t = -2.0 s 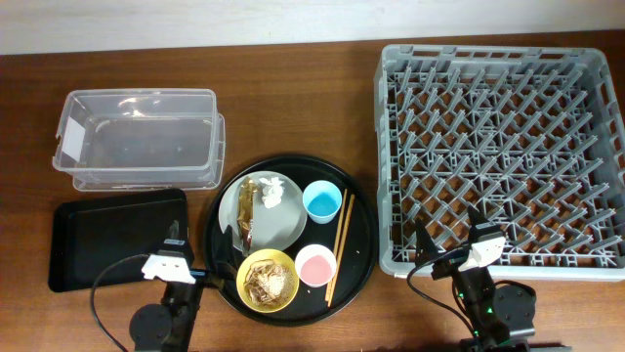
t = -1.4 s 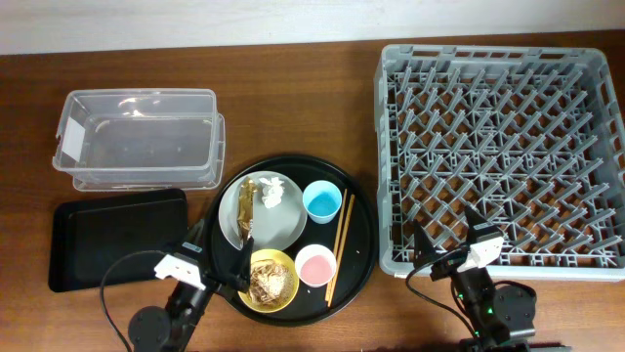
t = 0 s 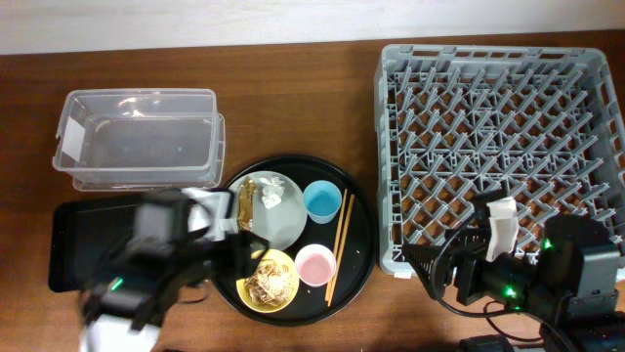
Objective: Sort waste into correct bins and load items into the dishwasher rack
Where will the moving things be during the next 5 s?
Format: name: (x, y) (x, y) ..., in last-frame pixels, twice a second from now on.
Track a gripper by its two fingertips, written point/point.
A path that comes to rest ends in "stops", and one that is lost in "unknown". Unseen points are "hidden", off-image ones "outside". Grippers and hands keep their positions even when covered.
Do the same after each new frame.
pink cup: (315, 265) (315, 265) (339, 250) (352, 254) (356, 249) (384, 235) (424, 222) (413, 239) stops
yellow bowl: (268, 281) (268, 281) (268, 281) (268, 281) (268, 281) (268, 281) (268, 281) (268, 281) (265, 281) (261, 283) (255, 277)
robot's left gripper: (239, 246)/(266, 245) (300, 258)/(309, 259) (327, 232)/(327, 232) (342, 243)/(342, 243) (342, 241)/(342, 241) (303, 231)/(335, 243) (293, 233)/(329, 243) (271, 249)/(312, 255) (303, 285)/(313, 287) (280, 277)/(309, 281) (288, 289)/(288, 289)
robot's right gripper: (404, 248)/(444, 234) (402, 250)/(441, 239) (397, 260)/(426, 248) (356, 272)/(362, 240) (348, 277)/(353, 252) (395, 261)/(421, 253) (413, 244)/(445, 246) (393, 209)/(447, 215) (413, 215)/(468, 222) stops

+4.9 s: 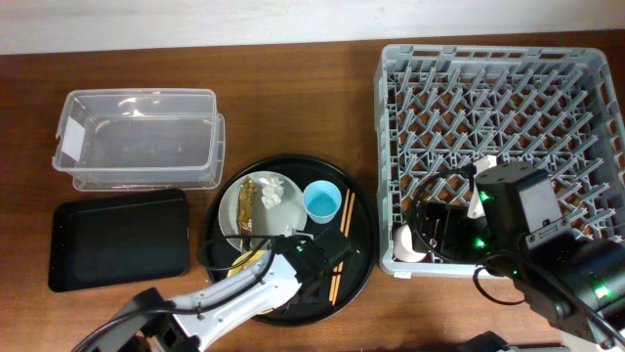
yellow bowl: (258, 283) (244, 256) (167, 225) (155, 211) (154, 208) (182, 226) (222, 247) (243, 262) (265, 277) (278, 286) (278, 286)
pile of food scraps: hidden (246, 262) (156, 230) (151, 235) stops
gold wrapper: (245, 215) (245, 215) (245, 215) (245, 215) (245, 215) (245, 215) (245, 217) (244, 222) (244, 227) (222, 197) (192, 150)
robot's left gripper: (288, 290)/(289, 290) (275, 256)/(275, 256) (179, 208)/(179, 208) (144, 188)/(144, 188) (150, 195)/(150, 195) (174, 212)/(174, 212) (282, 254)/(282, 254) (279, 280)/(314, 284) (230, 221)/(249, 218) (227, 186)/(227, 186) (164, 126)/(189, 118)

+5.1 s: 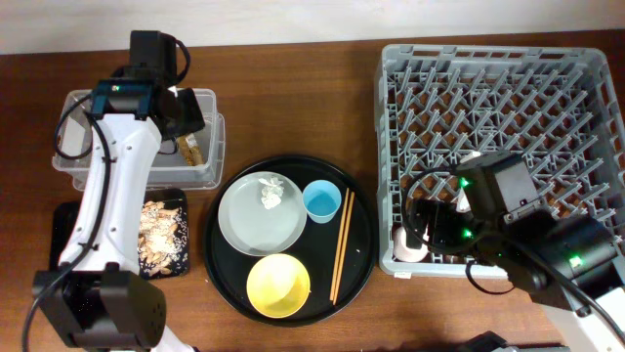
crumpled white tissue: (271, 192) hidden hidden hidden (134, 152) stops
blue cup: (321, 201) (321, 201) (321, 201) (321, 201) (321, 201) (321, 201) (321, 201) (321, 201) (323, 202) (331, 204) (340, 205)
robot's left gripper: (170, 127)/(192, 120) (259, 199)/(281, 199) (245, 180)/(245, 180) (163, 151)/(201, 141) (181, 193)/(244, 197) (154, 223)/(222, 225) (134, 223)/(203, 233) (180, 221)/(236, 235) (197, 220)/(247, 238) stops
robot's right gripper: (405, 220)/(461, 228) (403, 225)/(458, 232) (401, 225)/(456, 233) (406, 227)/(459, 233) (426, 240)/(481, 245) (426, 239)/(480, 244) (426, 240)/(480, 244) (425, 239)/(480, 244) (425, 239)/(480, 244) (319, 221)/(364, 219) (357, 208)/(357, 208)

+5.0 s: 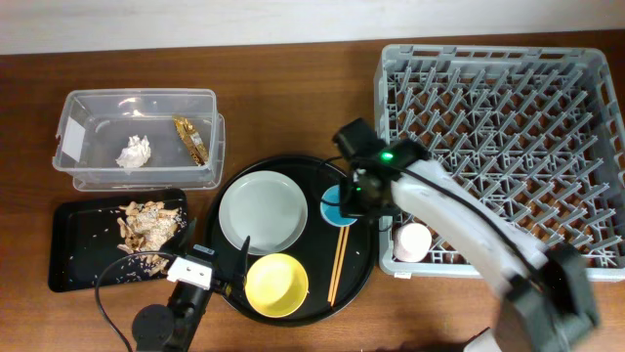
blue cup: (340, 205) hidden hidden hidden (356, 227) (341, 231) (328, 235) (322, 233) (317, 224) (341, 214) (470, 212)
robot's left gripper: (197, 220)/(247, 238) (197, 220)/(247, 238) (197, 220)/(247, 238) (197, 220)/(247, 238) (214, 223)/(261, 248) (228, 213)/(269, 230) (218, 236)/(265, 240) (298, 217)/(323, 225) (300, 198)/(300, 198) (299, 208)/(299, 209) (263, 206)/(294, 202)
robot's right gripper: (357, 208)/(357, 208) (492, 178)/(492, 178) (526, 164)/(526, 164) (435, 194)/(436, 194) (376, 229)/(376, 229) (364, 227)/(364, 227) (331, 238)/(352, 235) (386, 223)/(418, 225) (341, 229)/(369, 217) (316, 243)/(323, 223) (494, 220)/(520, 234)

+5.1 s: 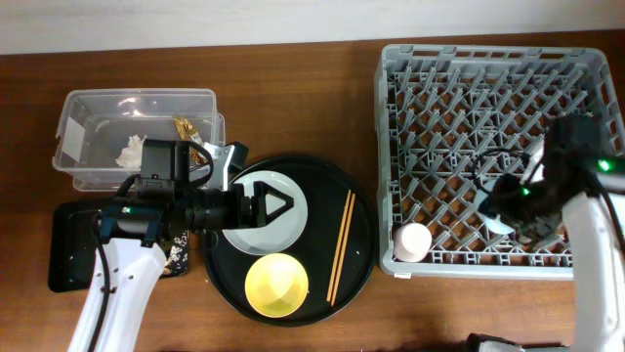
yellow bowl: (276, 286) (276, 286) (276, 286) (276, 286) (276, 286) (276, 286) (287, 275) (365, 211) (504, 124) hidden hidden
blue cup: (496, 211) (469, 212) (469, 212) (469, 212) (469, 212) (469, 212) (469, 212) (469, 212) (469, 212) hidden hidden
grey plate: (263, 213) (263, 213) (263, 213) (263, 213) (263, 213) (263, 213) (262, 213) (262, 214) (262, 214) (262, 214) (305, 195)
robot's left gripper: (261, 206)/(293, 202) (258, 219)/(289, 215) (151, 244)/(211, 241) (128, 242)/(191, 238) (187, 225)/(238, 237) stops
robot's right gripper: (483, 210)/(507, 223) (463, 196)/(498, 211) (480, 208)/(537, 220) (480, 208)/(537, 220) (480, 208)/(537, 220) (397, 256)/(436, 244) (305, 280)/(318, 277) (431, 181)/(431, 181) (523, 133)/(523, 133) (456, 154)/(476, 146) (299, 216)/(327, 211)

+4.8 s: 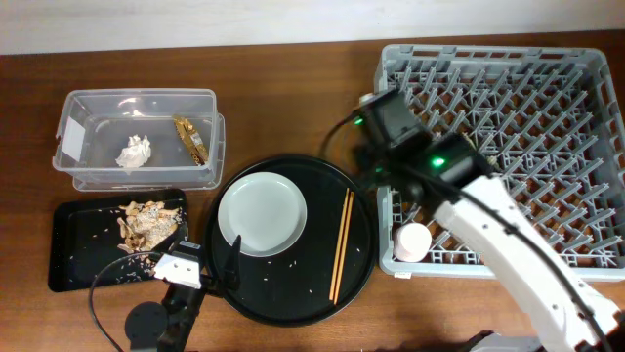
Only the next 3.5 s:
grey plate: (262, 214) (370, 166) (478, 117) (535, 89) (515, 93) (494, 96) (486, 98) (486, 98)
robot's right gripper: (368, 156)/(401, 146) (301, 232)/(309, 232) (506, 135)/(506, 135) (556, 107)/(556, 107) (439, 114)/(490, 115) (371, 216)/(426, 176) (444, 217)/(499, 210) (433, 214)/(484, 207)

